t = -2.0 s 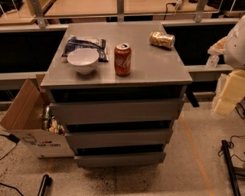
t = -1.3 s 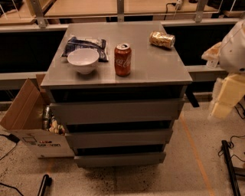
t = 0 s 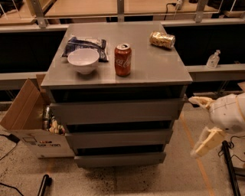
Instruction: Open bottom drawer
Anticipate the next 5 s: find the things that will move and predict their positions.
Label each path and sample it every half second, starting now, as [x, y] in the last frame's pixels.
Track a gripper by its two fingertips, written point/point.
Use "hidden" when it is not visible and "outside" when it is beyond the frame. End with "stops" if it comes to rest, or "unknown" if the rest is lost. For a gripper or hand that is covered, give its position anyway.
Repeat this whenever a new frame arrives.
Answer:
robot gripper: [189, 100]/[193, 155] [181, 115]/[185, 167] [176, 123]/[183, 175] [160, 137]/[171, 184] [145, 151]/[159, 194] [143, 153]/[155, 194] [138, 158]/[144, 194] [139, 158]/[144, 194] [141, 157]/[145, 192] [145, 154]/[148, 188] [148, 150]/[151, 181]

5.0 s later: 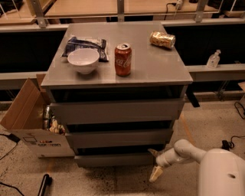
grey drawer: [120, 149] [120, 149] [120, 149] [120, 150] [120, 154] [120, 160] [121, 168] stops
robot gripper: [148, 150]/[151, 181] [148, 150]/[150, 177] [147, 150]/[149, 172] [147, 152]/[148, 170] [146, 158]/[148, 176] [144, 168]/[146, 184] [142, 181]/[145, 193] [144, 173]/[147, 192] [143, 169]/[144, 179] [140, 167]/[141, 170] [138, 167]/[139, 168]

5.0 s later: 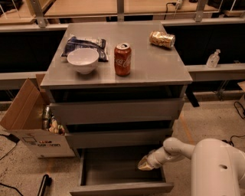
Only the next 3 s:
grey drawer: [121, 169] [121, 169] [121, 169] [121, 170] [122, 173] [122, 177] [122, 180]
robot gripper: [138, 167]/[139, 168] [135, 171]/[135, 173] [132, 174]/[133, 176] [131, 178]/[132, 180] [131, 183]/[132, 185] [132, 188]/[133, 190] [134, 190]/[136, 193]

